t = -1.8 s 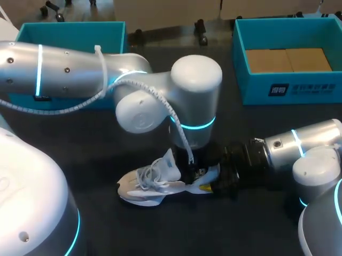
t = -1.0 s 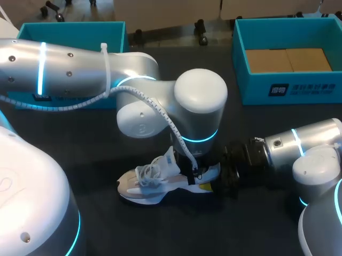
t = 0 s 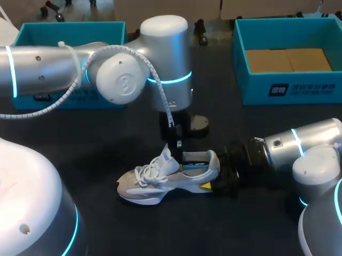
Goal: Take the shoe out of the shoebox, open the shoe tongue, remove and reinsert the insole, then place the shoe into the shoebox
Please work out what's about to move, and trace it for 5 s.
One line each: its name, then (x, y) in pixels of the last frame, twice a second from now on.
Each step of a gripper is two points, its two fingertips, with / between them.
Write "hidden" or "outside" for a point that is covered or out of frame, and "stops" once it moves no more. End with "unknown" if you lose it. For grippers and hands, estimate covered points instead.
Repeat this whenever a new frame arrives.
robot's left gripper: (179, 168)/(179, 169) (176, 165)/(176, 166) (174, 165)/(174, 165) (182, 164)/(183, 166) (183, 157)/(184, 168) (181, 159)/(182, 172) (185, 162)/(186, 174) (192, 166)/(193, 171) (199, 168)/(199, 169) (193, 168)/(194, 176) (190, 165)/(193, 179)

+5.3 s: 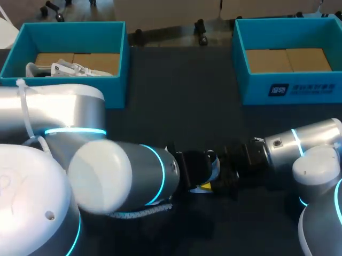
blue and black insole: (173, 171) (173, 171) (173, 171) (173, 171) (173, 171) (173, 171) (173, 171) (173, 171) (175, 170) (179, 169) (183, 168)
robot's left gripper: (191, 166)/(195, 179) (196, 163)/(199, 174) (197, 156)/(200, 166) (200, 155)/(202, 160) (203, 155)/(203, 156) (193, 161)/(194, 166) (188, 167)/(192, 180) (195, 167)/(200, 180) (198, 162)/(203, 173) (201, 164)/(202, 166) (208, 157)/(209, 159)

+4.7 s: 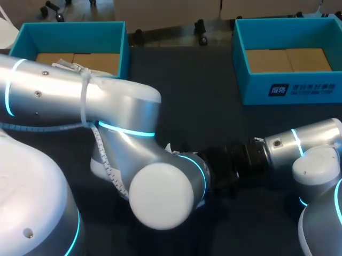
blue and black insole: (180, 169) (184, 167) (185, 167) (185, 167) (185, 166) (185, 165) (192, 163) (200, 157) (208, 150) (211, 143) (195, 131)
robot's left gripper: (204, 163)/(204, 164) (210, 157)/(211, 160) (201, 158)/(206, 170) (197, 160)/(200, 170) (197, 161)/(200, 170) (200, 160)/(201, 162) (205, 158)/(206, 159) (212, 152)/(213, 153) (223, 143)/(224, 145) (225, 133)/(226, 134) (206, 121)/(206, 122)

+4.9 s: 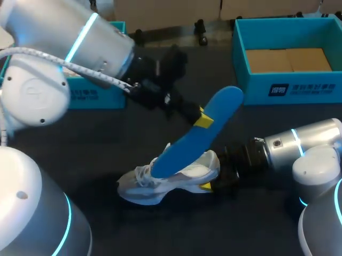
blue and black insole: (196, 134) (193, 118) (184, 88) (174, 78) (167, 70) (160, 63) (158, 64) stops
robot's left gripper: (209, 122)/(209, 123) (204, 103)/(204, 104) (189, 71)/(189, 72) (175, 60)/(175, 61) (170, 56)/(170, 57) (160, 42)/(159, 42) (157, 42)/(157, 43) stops
robot's right gripper: (199, 186)/(196, 165) (199, 186)/(196, 165) (199, 186)/(196, 165) (199, 186)/(196, 165) (199, 186)/(196, 165) (199, 186)/(196, 165) (199, 187)/(196, 164) (210, 194)/(206, 168) (222, 189)/(219, 165) (216, 183)/(215, 158) (211, 181)/(211, 157)

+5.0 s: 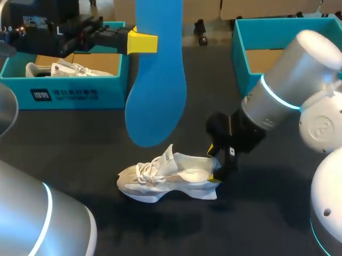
white and beige sneaker: (170, 178) (170, 178) (170, 178) (170, 178) (170, 178) (170, 178) (170, 178) (170, 175) (164, 163) (168, 160) (168, 156)
robot's right gripper: (211, 181)/(211, 157) (209, 180)/(210, 155) (209, 178)/(209, 153) (203, 169)/(202, 144) (195, 170)/(194, 147) (193, 177)/(192, 154) (194, 171)/(193, 163) (193, 163)/(193, 162) (189, 155)/(190, 154) (194, 155)/(194, 154) (194, 158)/(195, 157)

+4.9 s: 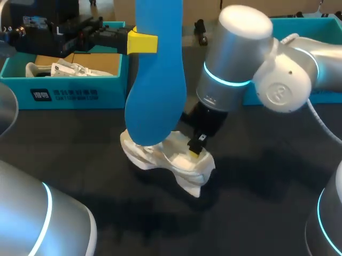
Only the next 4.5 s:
white and beige sneaker: (168, 157) (170, 153) (173, 153) (180, 157) (185, 161) (188, 165) stops
robot's right gripper: (194, 156)/(195, 155) (195, 162)/(196, 161) (195, 164)/(196, 164) (197, 173)/(198, 173) (200, 178)/(201, 178) (203, 181)/(205, 182) (197, 180)/(208, 182) (189, 166)/(216, 173) (204, 154)/(228, 163) (207, 129)/(225, 141)

